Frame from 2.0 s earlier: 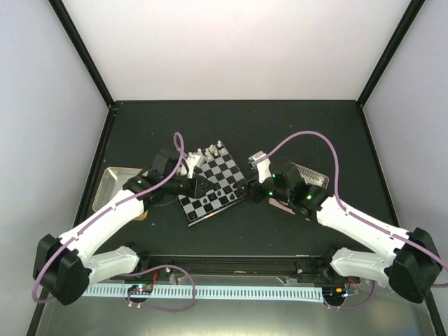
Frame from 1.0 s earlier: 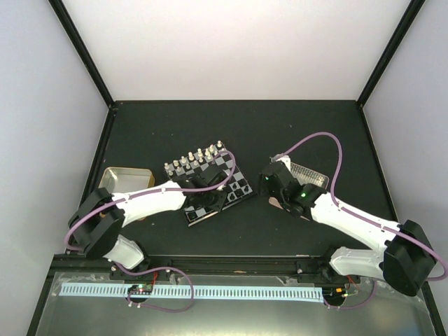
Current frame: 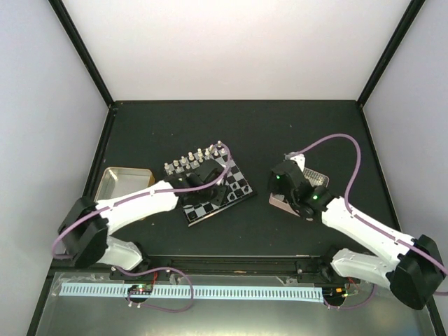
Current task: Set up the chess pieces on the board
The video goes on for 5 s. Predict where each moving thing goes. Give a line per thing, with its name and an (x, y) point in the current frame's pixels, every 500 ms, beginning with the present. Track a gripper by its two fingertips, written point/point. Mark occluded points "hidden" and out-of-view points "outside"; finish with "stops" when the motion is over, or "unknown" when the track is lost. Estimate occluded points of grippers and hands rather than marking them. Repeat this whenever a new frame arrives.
black chess piece: hidden (285, 200) (285, 200) (285, 199) (284, 198) (244, 168) (231, 181) (230, 179) (229, 176) (220, 183) (203, 198)
left gripper: (227, 195)/(220, 201) (208, 178)/(206, 189) (204, 174)/(203, 186) (205, 173)/(204, 185) (208, 173)/(207, 184) (226, 165)/(223, 172) (230, 175)/(229, 180) (231, 174)/(230, 179) (230, 174)/(230, 177) (221, 181)/(220, 184) (206, 196)/(202, 199)
right gripper: (270, 178)/(270, 190) (290, 186)/(294, 194) (283, 191)/(290, 197) (283, 193)/(288, 197) (282, 184)/(285, 188) (243, 167)/(244, 170) (231, 180)/(231, 184) (228, 178)/(229, 182) (227, 174)/(227, 184) (237, 170)/(237, 185) (255, 169)/(257, 183)

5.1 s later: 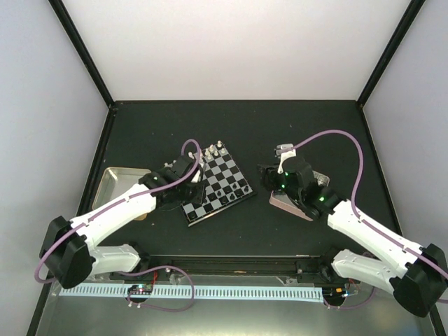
black chess piece: (200, 201) hidden hidden hidden (200, 210) stops
black chess piece: hidden hidden hidden hidden hidden hidden hidden hidden hidden (234, 182) (221, 184)
left gripper: (203, 200)/(199, 202) (203, 205)/(199, 207) (203, 207)/(199, 209) (203, 207)/(198, 209) (202, 196)/(197, 203) (199, 180)/(196, 192) (199, 176)/(196, 190) (201, 176)/(199, 189) (210, 178)/(207, 190) (220, 184)/(216, 193) (224, 184)/(222, 191)
right gripper: (259, 169)/(261, 183) (260, 169)/(262, 184) (261, 170)/(263, 184) (263, 170)/(265, 185) (275, 175)/(278, 187) (286, 183)/(292, 191) (284, 185)/(291, 190) (286, 183)/(290, 186) (274, 176)/(275, 180) (233, 180)/(234, 184) (220, 181)/(220, 185)

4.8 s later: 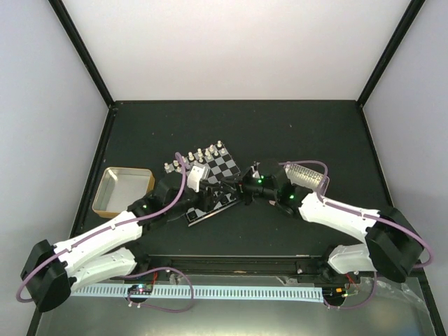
black chess piece: (222, 183) (220, 184) (219, 183) (209, 182) hidden hidden hidden hidden hidden hidden hidden
left gripper: (224, 185)/(222, 192) (224, 184)/(223, 188) (221, 182)/(220, 186) (206, 185)/(204, 189) (197, 196)/(194, 199) (195, 208)/(190, 210) (200, 211)/(195, 213) (202, 209)/(198, 211) (203, 209)/(199, 211) (206, 209)/(202, 211) (210, 207)/(206, 209)
right gripper: (221, 181)/(222, 185) (218, 181)/(218, 185) (218, 178)/(222, 192) (233, 169)/(240, 183) (241, 171)/(247, 184) (246, 171)/(251, 185) (247, 172)/(253, 185) (248, 172)/(253, 186) stops

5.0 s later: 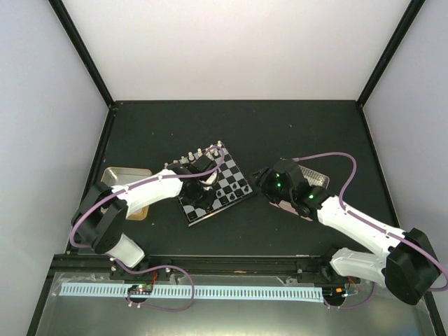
left gripper: (211, 207)/(206, 209) (212, 206)/(206, 209) (213, 191)/(206, 196) (213, 181)/(208, 192) (213, 181)/(208, 192) (213, 181)/(208, 192) (213, 179)/(209, 191) (217, 177)/(213, 187) (223, 175)/(221, 182) (228, 172)/(227, 176) (227, 167)/(227, 171)
right gripper: (251, 174)/(257, 186) (253, 173)/(259, 186) (287, 178)/(292, 188) (295, 185)/(302, 192) (295, 188)/(301, 194) (295, 190)/(300, 195) (294, 187)/(297, 191) (278, 182)/(280, 186) (252, 178)/(253, 182) (228, 175)/(229, 179) (224, 174)/(225, 178)

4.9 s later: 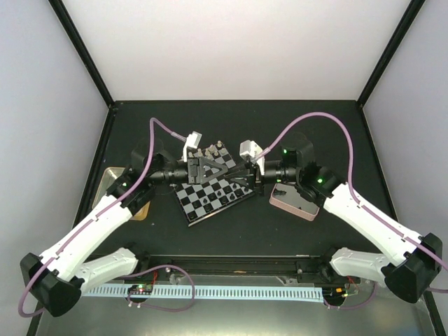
black chess pawn: (225, 175) (225, 172) (209, 178) (199, 182) hidden hidden (189, 207) stops
tall black chess piece: (279, 192) (279, 192) (279, 192) (279, 192) (279, 192) (279, 192) (279, 192) (279, 192) (279, 192) (277, 201) (277, 204)
left gripper: (227, 167)/(227, 171) (227, 167)/(226, 171) (210, 175)/(209, 179) (195, 188)/(193, 191) (190, 203)/(187, 205) (191, 206)/(187, 208) (192, 205)/(186, 208) (188, 188)/(184, 200) (190, 179)/(187, 192) (194, 175)/(192, 188) (199, 165)/(197, 177)
right gripper: (224, 174)/(225, 178) (223, 174)/(223, 178) (228, 173)/(232, 182) (232, 172)/(238, 185) (232, 171)/(238, 185) (232, 171)/(238, 186) (234, 170)/(240, 184) (276, 169)/(276, 181) (283, 189)/(284, 200) (288, 206)/(295, 213) (279, 202)/(289, 208)

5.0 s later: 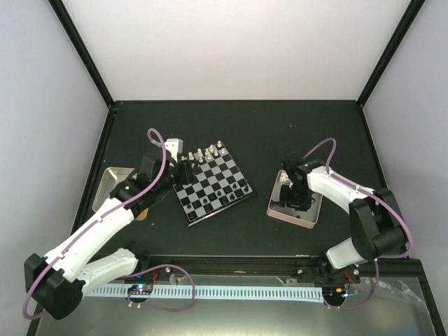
tall black chess piece: (277, 204) (277, 204) (278, 196) (279, 188) (279, 188) (274, 185) (276, 182) (268, 180) (250, 177) (237, 173) (236, 178)
left gripper: (199, 165)/(197, 177) (200, 162)/(198, 174) (200, 161)/(198, 174) (199, 160)/(197, 173) (197, 160)/(195, 172) (195, 158)/(193, 171) (204, 160)/(200, 173) (220, 172)/(217, 183) (236, 182)/(233, 190) (241, 185)/(238, 192) (240, 186)/(237, 192)
right gripper: (279, 202)/(289, 208) (274, 203)/(281, 207) (275, 195)/(280, 198) (276, 186)/(281, 188) (277, 185)/(280, 188) (274, 181)/(276, 186) (277, 178)/(279, 182) (271, 176)/(273, 179) (252, 174)/(253, 178) (238, 171)/(239, 175) (236, 176)/(237, 180)

